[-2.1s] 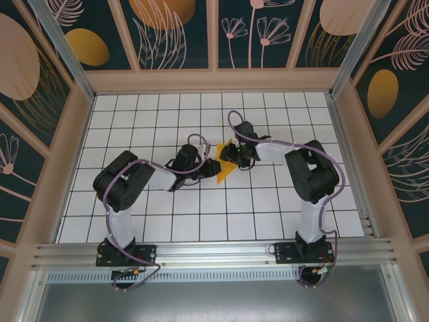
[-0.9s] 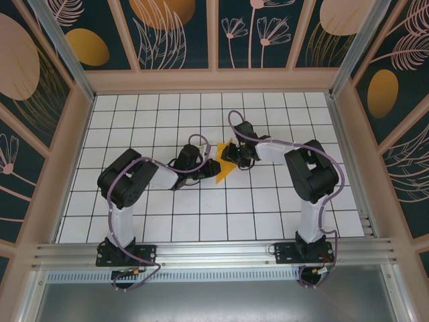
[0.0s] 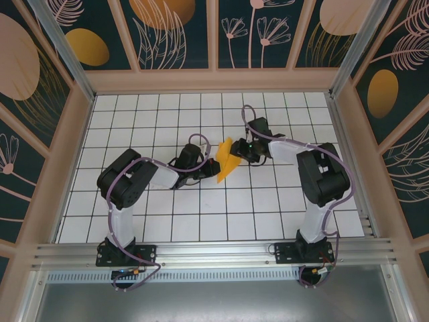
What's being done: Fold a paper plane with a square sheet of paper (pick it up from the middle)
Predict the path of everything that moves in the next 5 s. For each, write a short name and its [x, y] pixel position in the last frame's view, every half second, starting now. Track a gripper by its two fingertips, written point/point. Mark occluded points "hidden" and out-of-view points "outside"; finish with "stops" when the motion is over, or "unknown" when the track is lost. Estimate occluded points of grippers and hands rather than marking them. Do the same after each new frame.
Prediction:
robot's right gripper: [232, 153]/[240, 156] [227, 154]/[235, 156] [225, 155]/[235, 156] [226, 155]/[236, 156] [226, 155]/[236, 156] [226, 155]/[236, 156] [226, 155]/[236, 156] [226, 155]/[236, 156] [231, 150]/[239, 153] [225, 161]/[226, 162] [224, 161]/[225, 162]

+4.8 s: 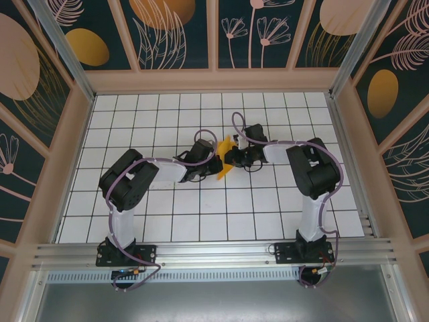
folded yellow paper: [226, 157] [225, 158] [223, 162] [220, 167] stops
robot's left gripper: [220, 166]/[220, 166] [219, 167]/[220, 167] [217, 171]/[218, 171] [213, 178]/[213, 178] [212, 179]/[213, 179] [214, 170]/[217, 170] [212, 182]/[215, 181] [212, 184]/[214, 183] stops
robot's right gripper: [224, 162]/[225, 162] [224, 160]/[225, 161] [223, 159]/[225, 159] [217, 162]/[218, 163] [217, 168]/[218, 169] [217, 168]/[218, 168] [217, 168]/[218, 168] [217, 168]/[219, 168] [217, 167]/[219, 168] [211, 168]/[212, 168] [213, 173]/[214, 173]

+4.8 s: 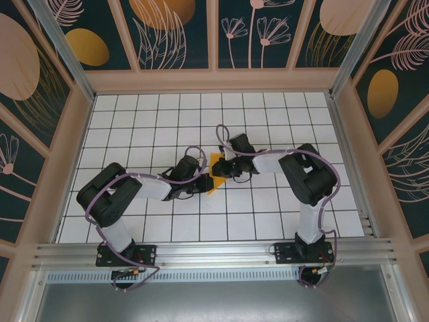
folded yellow paper: [219, 169] [219, 169] [223, 164] [229, 156] [231, 154] [226, 157] [219, 168] stops
robot's left gripper: [213, 185]/[213, 185] [213, 185]/[213, 185] [213, 185]/[213, 185] [212, 185]/[212, 185] [210, 176]/[213, 176] [212, 169]/[218, 169] [213, 174]/[218, 174] [217, 175]/[218, 175] [219, 176]/[219, 176] [218, 177]/[219, 177] [214, 178]/[219, 177]
robot's right gripper: [212, 173]/[214, 173] [215, 169]/[216, 169] [223, 155]/[224, 155] [232, 146]/[233, 146] [236, 154]/[239, 155] [231, 158]/[233, 159] [224, 169]/[226, 170] [225, 172]/[227, 173] [225, 163]/[226, 163] [221, 165]/[222, 166] [220, 167]/[221, 167]

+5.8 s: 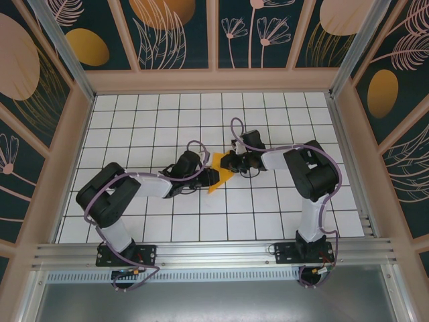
robot's right gripper: [220, 166]/[221, 166] [220, 166]/[221, 166] [218, 167]/[218, 167] [218, 169]/[218, 169] [223, 161]/[223, 161] [235, 146]/[235, 146] [227, 152]/[227, 152] [219, 167]/[219, 167] stops

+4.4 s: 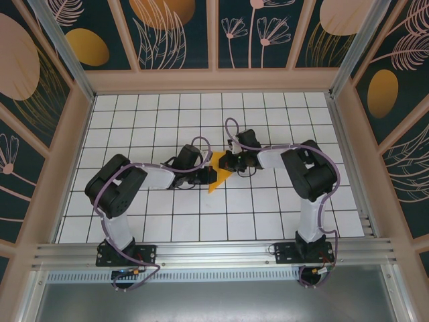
folded yellow paper: [220, 168] [219, 168] [219, 168] [219, 168] [219, 168] [219, 168] [220, 168] [220, 168] [220, 167] [221, 160] [221, 147]
robot's left gripper: [217, 178]/[217, 177] [215, 181]/[216, 181] [214, 184]/[214, 185] [213, 187]/[213, 187] [211, 192]/[211, 192] [207, 196]/[207, 196] [211, 172]/[213, 172] [209, 172]/[211, 172] [207, 173]/[209, 173] [195, 165]/[208, 161] [209, 164]/[216, 159]
robot's right gripper: [219, 167]/[219, 167] [219, 167]/[219, 167] [219, 167]/[219, 167] [219, 167]/[219, 167] [219, 167]/[219, 167] [219, 166]/[219, 167] [219, 158]/[222, 159] [222, 158]/[227, 161] [218, 162]/[221, 163] [223, 153]/[223, 153] [220, 141]/[221, 142]

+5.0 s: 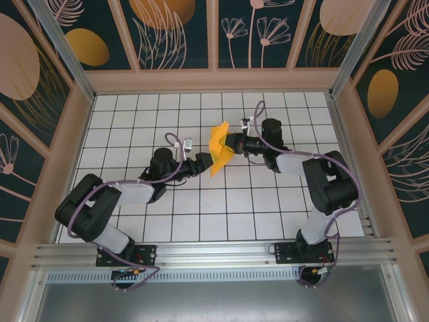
folded yellow paper: [221, 147] [219, 146] [217, 146] [205, 149] [192, 152] [187, 155] [187, 156] [187, 158] [190, 159] [206, 160] [206, 160]
robot's left gripper: [209, 164]/[216, 159] [212, 163]/[218, 157] [213, 163]/[216, 158] [209, 157]/[210, 157] [184, 151]/[185, 151] [187, 168]/[196, 170] [175, 150]/[197, 147] [144, 167]/[164, 155] [147, 165]/[166, 153] [160, 164]/[177, 154] [175, 165]/[187, 157]
robot's right gripper: [220, 141]/[221, 142] [219, 138]/[219, 139] [218, 138]/[218, 139] [223, 142]/[226, 147] [239, 139]/[247, 146] [253, 144]/[263, 152] [230, 152]/[237, 156] [182, 164]/[185, 165] [190, 168]/[193, 168] [206, 166]/[209, 166] [210, 162]/[213, 163]

